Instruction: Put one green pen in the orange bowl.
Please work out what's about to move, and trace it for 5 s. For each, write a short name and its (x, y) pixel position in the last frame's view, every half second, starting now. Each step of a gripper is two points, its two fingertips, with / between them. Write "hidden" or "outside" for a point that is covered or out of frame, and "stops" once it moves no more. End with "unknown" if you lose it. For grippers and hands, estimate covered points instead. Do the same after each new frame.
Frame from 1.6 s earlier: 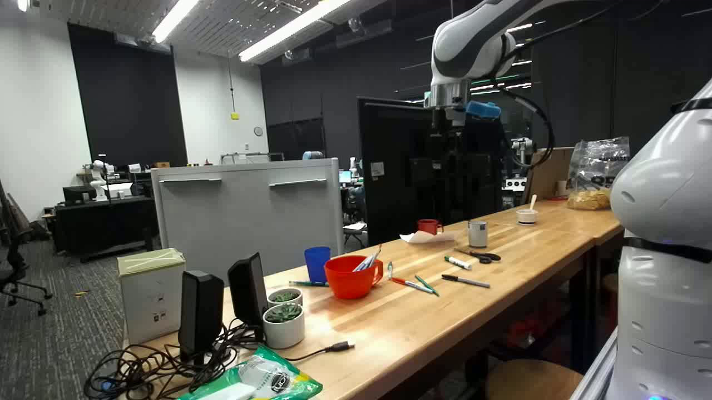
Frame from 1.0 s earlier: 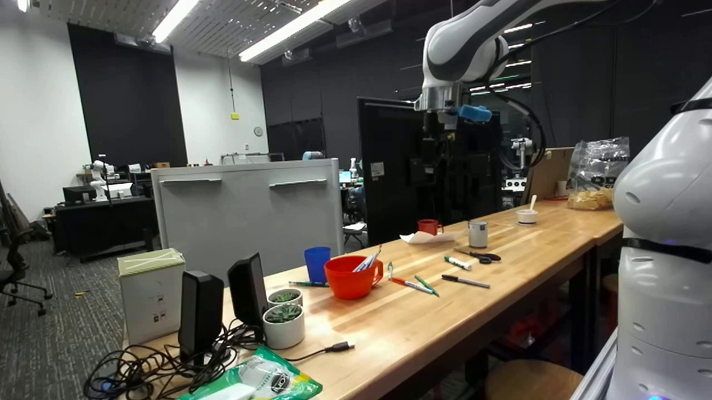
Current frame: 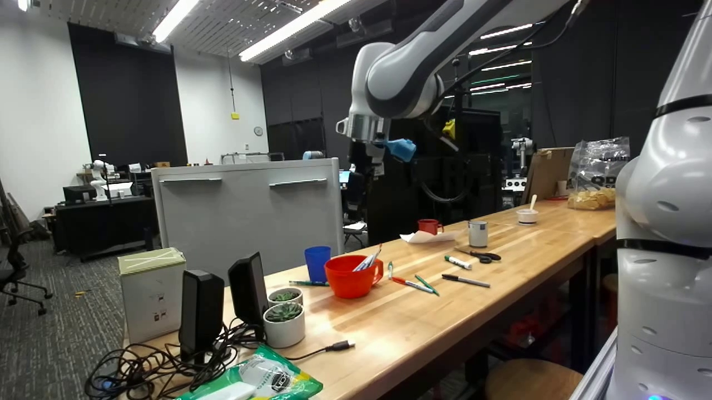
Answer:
gripper: (362, 209)/(354, 221) (351, 213)/(339, 224) (336, 221)/(323, 232) (306, 234)/(290, 245) (295, 239)/(276, 251) (293, 241)/(276, 254) (295, 245)/(278, 259) (298, 244)/(281, 258) (301, 244)/(281, 258) (298, 249)/(277, 262) (299, 250)/(278, 263)

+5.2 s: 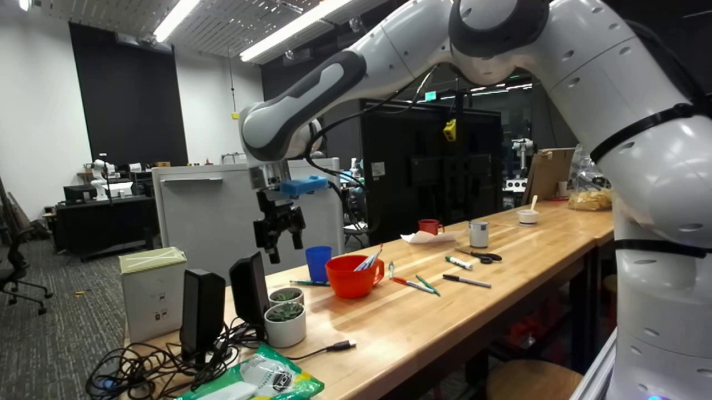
gripper: (299, 250)/(278, 263) (299, 250)/(278, 263) (299, 250)/(278, 264) (304, 252)/(283, 264) (308, 253)/(287, 265) (306, 256)/(285, 268) (305, 259)/(284, 270) (310, 261)/(290, 272) (311, 261)/(292, 272) (316, 260)/(297, 272) (320, 258)/(300, 270)

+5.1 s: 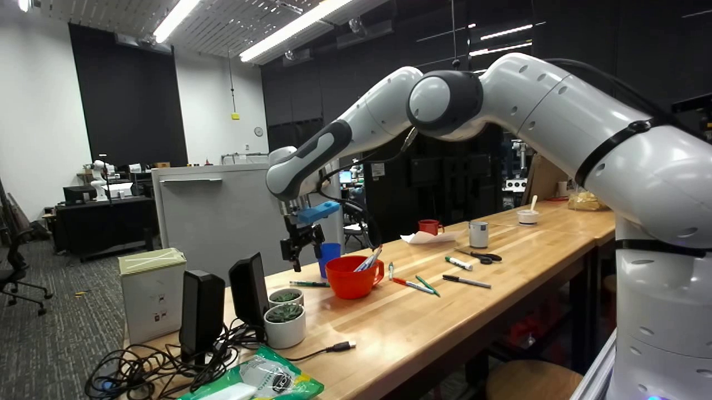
green pen: (309, 283) (309, 283) (310, 284) (311, 284) (308, 286) (305, 288) (298, 293) (292, 289) (297, 248) (299, 226) (309, 223)
gripper: (319, 258)/(300, 270) (314, 262)/(296, 275) (315, 267)/(297, 280) (316, 271)/(298, 285) (308, 280)/(290, 294) (300, 285)/(287, 296) (289, 293)/(286, 295) (283, 291)/(279, 293) (291, 243)/(288, 245) (293, 220)/(289, 222) (305, 216)/(301, 218)

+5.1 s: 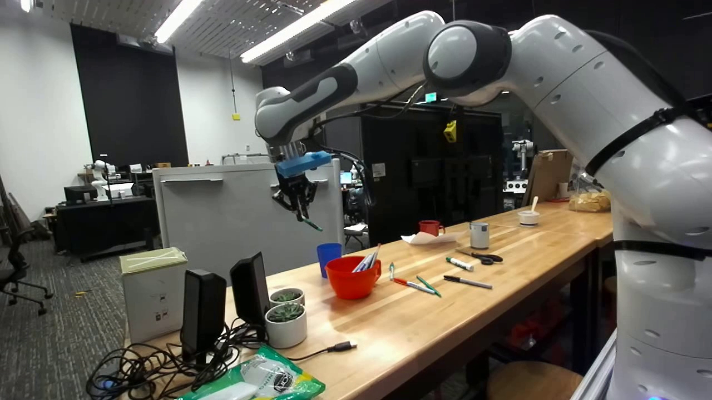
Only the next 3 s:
green pen: (310, 223) (329, 243) (346, 264) (360, 271) stops
gripper: (306, 218)/(302, 220) (322, 236)/(318, 238) (342, 259)/(338, 261) (366, 268)/(353, 276) (369, 251)/(346, 267) (385, 220)/(358, 233) (392, 188)/(359, 199)

